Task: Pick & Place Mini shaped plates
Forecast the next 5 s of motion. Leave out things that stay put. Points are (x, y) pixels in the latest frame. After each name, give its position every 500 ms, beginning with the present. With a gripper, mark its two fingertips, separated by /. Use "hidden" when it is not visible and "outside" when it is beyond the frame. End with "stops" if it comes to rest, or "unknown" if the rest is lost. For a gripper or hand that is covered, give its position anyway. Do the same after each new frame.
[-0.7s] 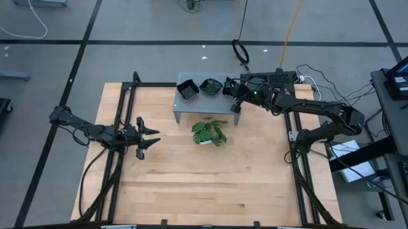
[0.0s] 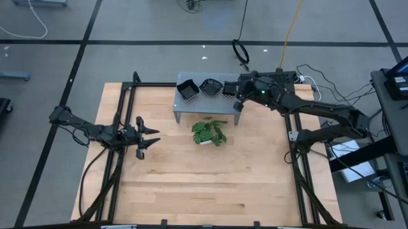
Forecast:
robot's left gripper: (160, 133)/(161, 139) (160, 133)/(160, 139) (160, 133)/(161, 140) (160, 133)/(161, 140) (160, 133)/(161, 140) (160, 129)/(161, 136) (155, 115)/(158, 119) stops
robot's right gripper: (229, 87)/(232, 83) (253, 88)/(256, 83) (275, 92)/(277, 88) (267, 97)/(270, 94) (263, 99)/(265, 96) (263, 100)/(265, 98) (261, 102)/(264, 100) stops

